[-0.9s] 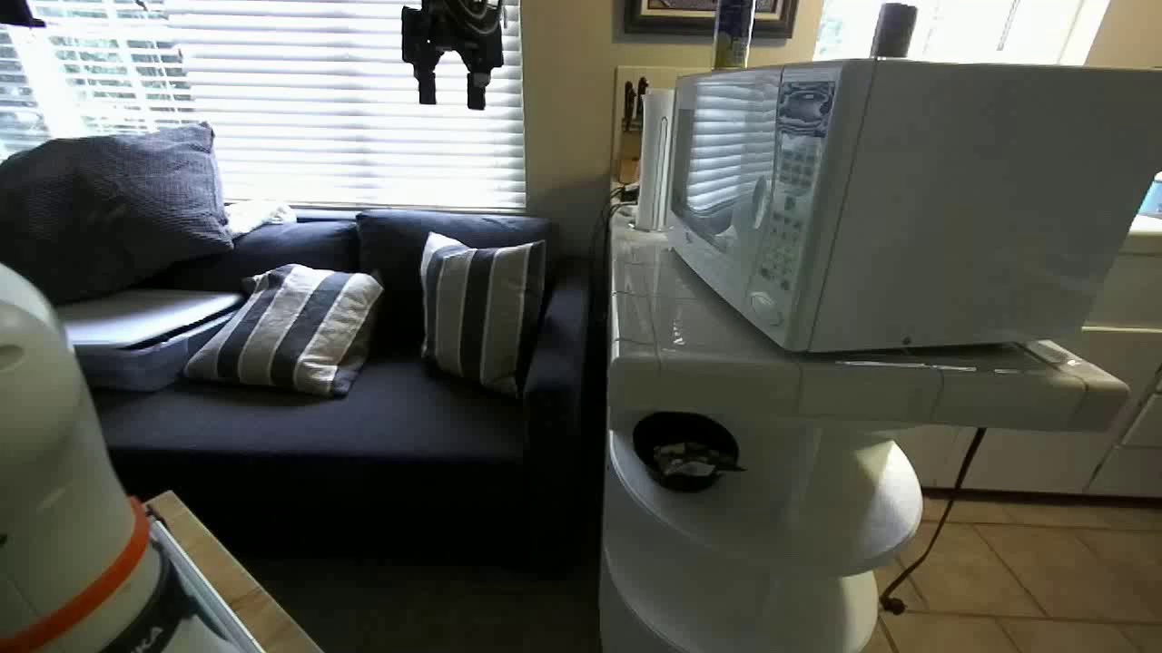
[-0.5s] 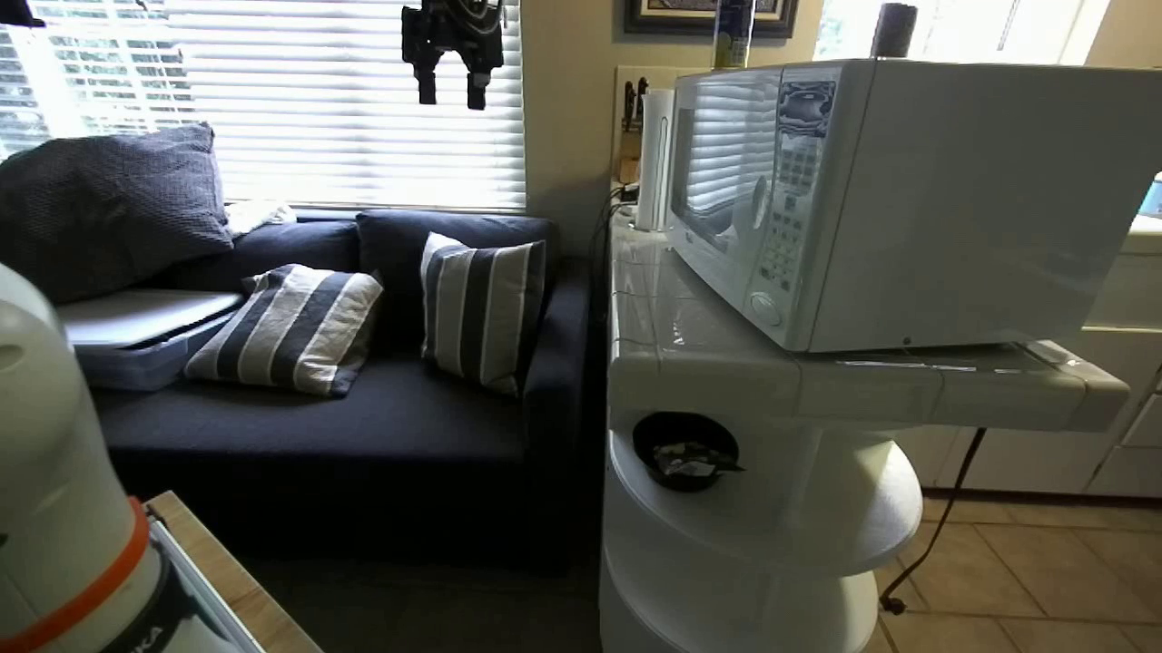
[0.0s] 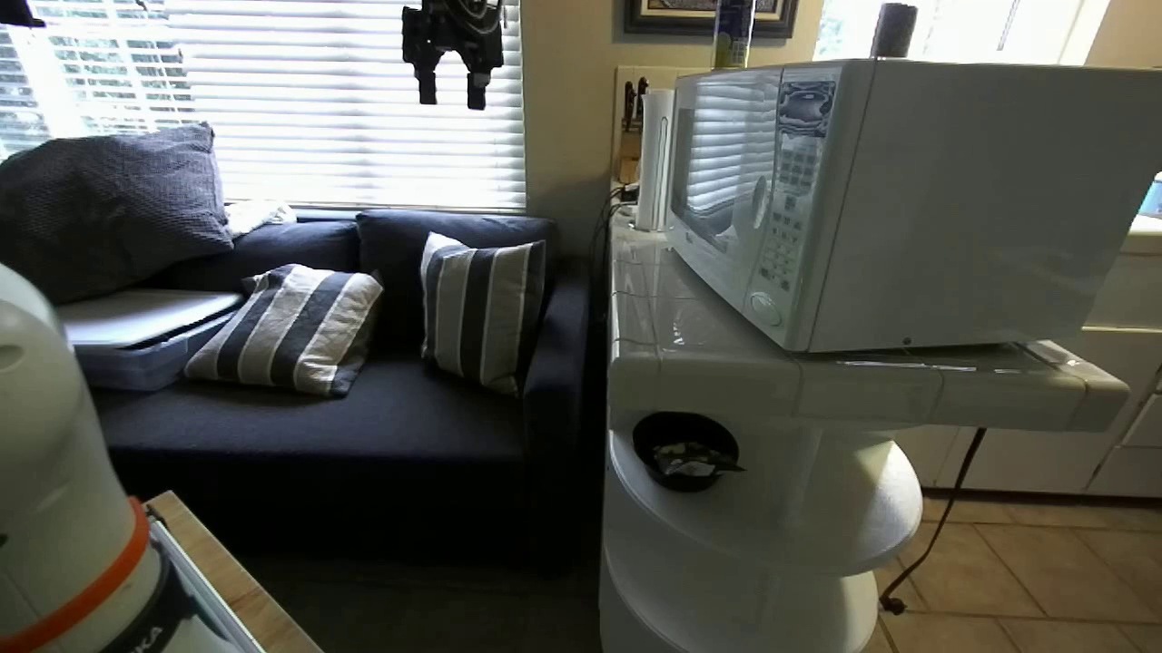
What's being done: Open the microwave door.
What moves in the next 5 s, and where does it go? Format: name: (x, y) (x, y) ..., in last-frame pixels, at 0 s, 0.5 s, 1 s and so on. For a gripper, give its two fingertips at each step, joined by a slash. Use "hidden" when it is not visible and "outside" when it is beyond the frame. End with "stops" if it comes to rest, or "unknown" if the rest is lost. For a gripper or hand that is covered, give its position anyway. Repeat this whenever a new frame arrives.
gripper: (478, 110)/(433, 107) (558, 142)/(522, 150) (648, 228)/(633, 233) (684, 298)/(684, 298) (718, 311)/(718, 311) (734, 317)/(734, 317) (738, 310)/(738, 310) (754, 303)/(754, 303) (754, 306)/(753, 306) stops

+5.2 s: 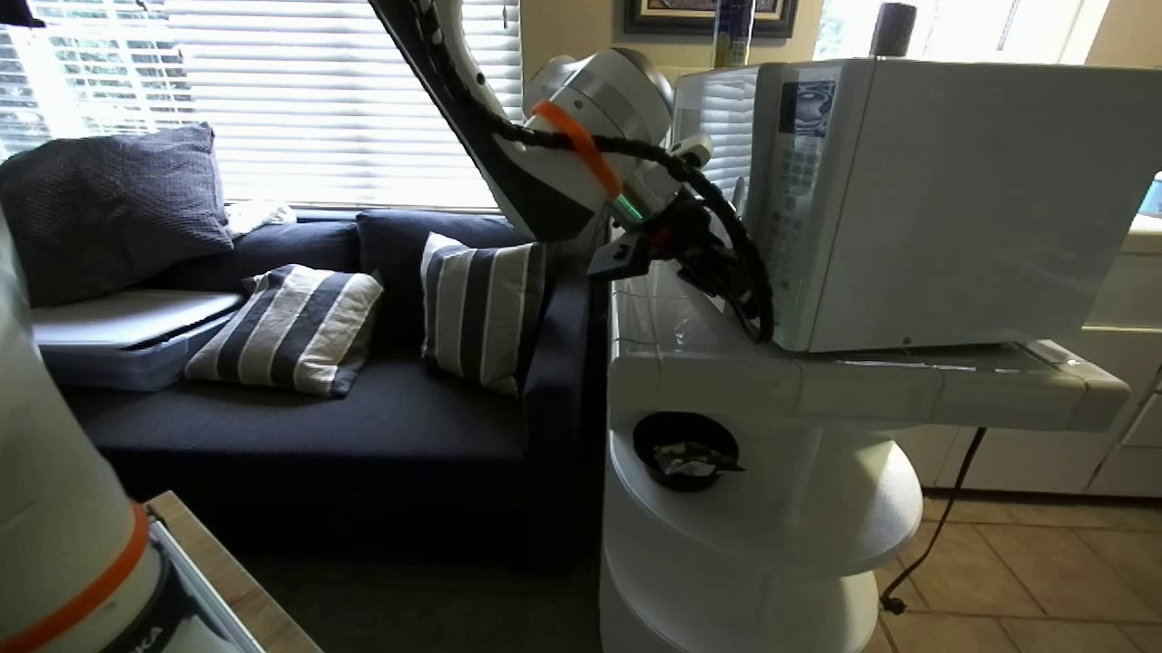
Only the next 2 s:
gripper: (753, 311)/(753, 311) (677, 334)/(676, 334) (590, 318)/(590, 318) (551, 263)/(550, 263) (577, 233)/(561, 230)

